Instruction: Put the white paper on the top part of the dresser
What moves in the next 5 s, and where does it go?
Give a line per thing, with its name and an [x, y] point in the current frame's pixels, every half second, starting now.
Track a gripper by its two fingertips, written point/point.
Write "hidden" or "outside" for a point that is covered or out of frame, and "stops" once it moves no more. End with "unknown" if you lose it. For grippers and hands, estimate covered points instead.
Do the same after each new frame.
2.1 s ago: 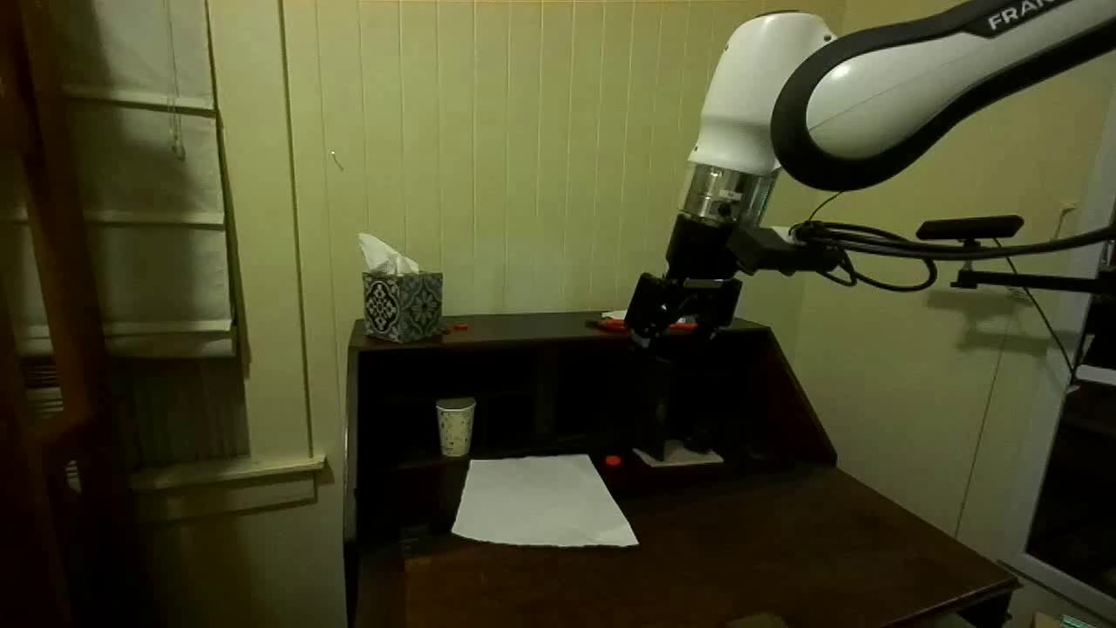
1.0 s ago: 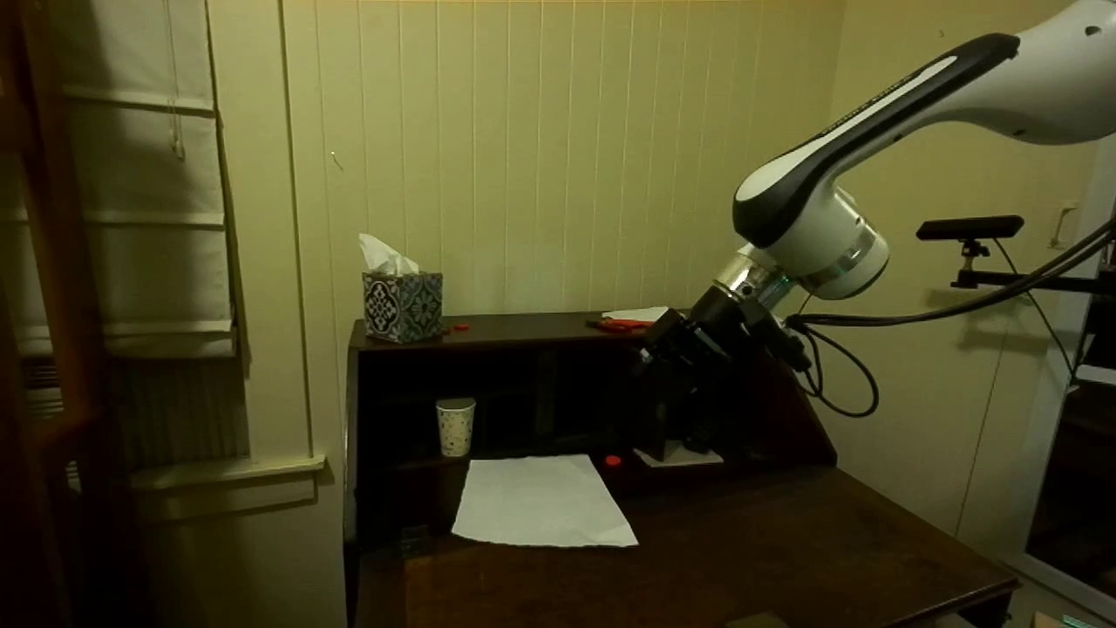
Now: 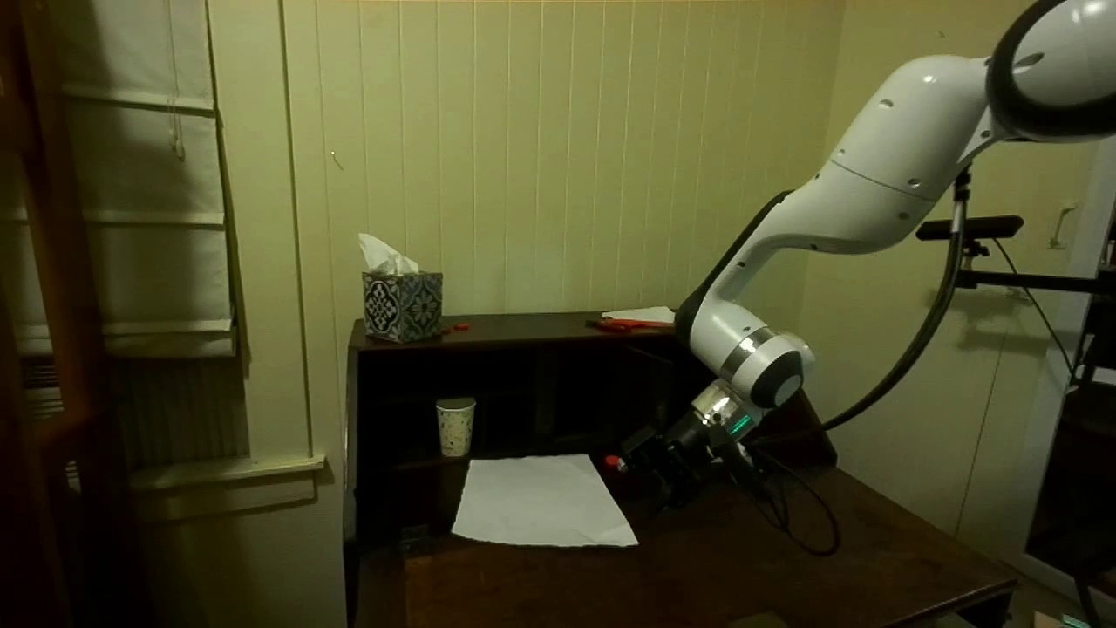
white paper sheet: [541, 502] [541, 502] [541, 502] [540, 502] [531, 502] [521, 501] [516, 486] [523, 445] [536, 307] [546, 164] [554, 164]
gripper: [648, 514]/[615, 485] [623, 521]/[590, 497] [627, 516]/[592, 494] [627, 519]/[593, 497] [607, 526]/[583, 509] [587, 518]/[583, 514] [575, 491]/[575, 490] [586, 417]/[586, 417] [599, 296]/[599, 296] [620, 137]/[620, 136] [626, 146]/[626, 145]

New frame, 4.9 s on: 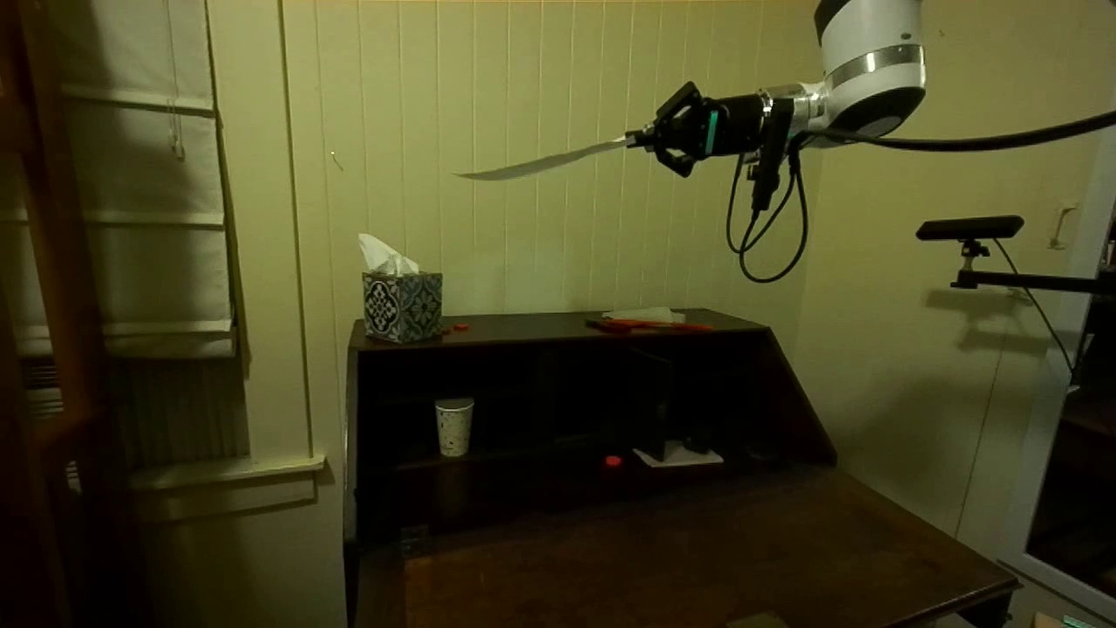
white paper sheet: [551, 161] [576, 187] [570, 230] [541, 296] [533, 318] [526, 316] [519, 314] [515, 316] [528, 310] [522, 320] [535, 324]
gripper: [627, 144]/[627, 143] [630, 158]/[630, 157] [609, 215]/[609, 214] [570, 280]/[570, 280] [557, 307]/[557, 307] [547, 308]/[546, 308] [539, 317]/[539, 316] [530, 313]/[530, 313] [536, 296]/[536, 296] [523, 312]/[520, 299] [551, 325]/[533, 295]

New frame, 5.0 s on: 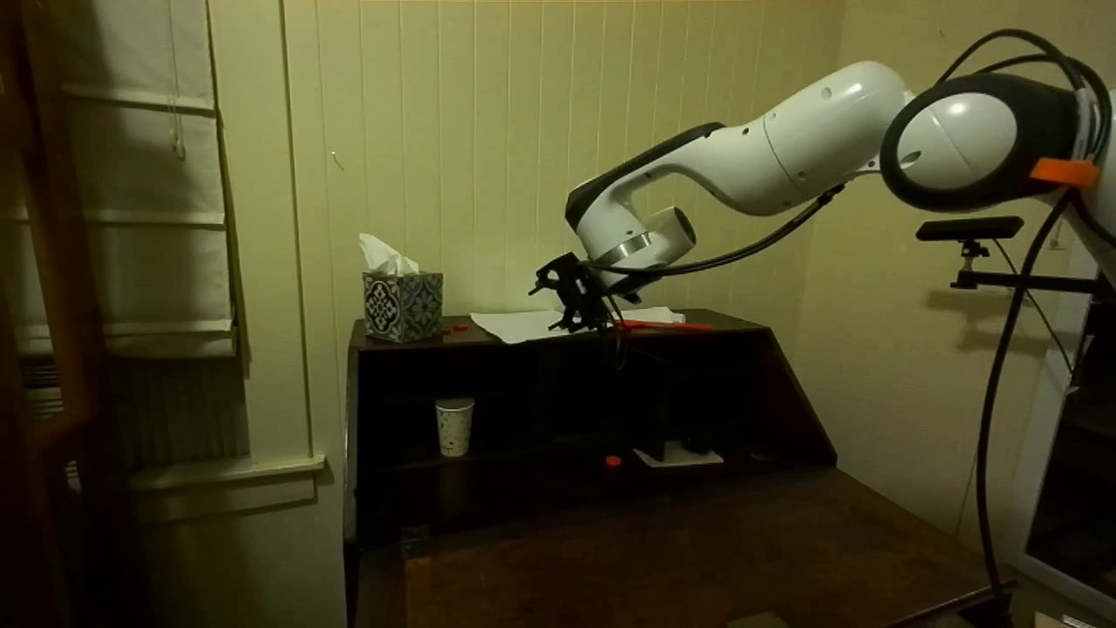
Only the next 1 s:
gripper: [551, 325]/[533, 295] [613, 316]/[579, 290] [681, 293]/[638, 285]

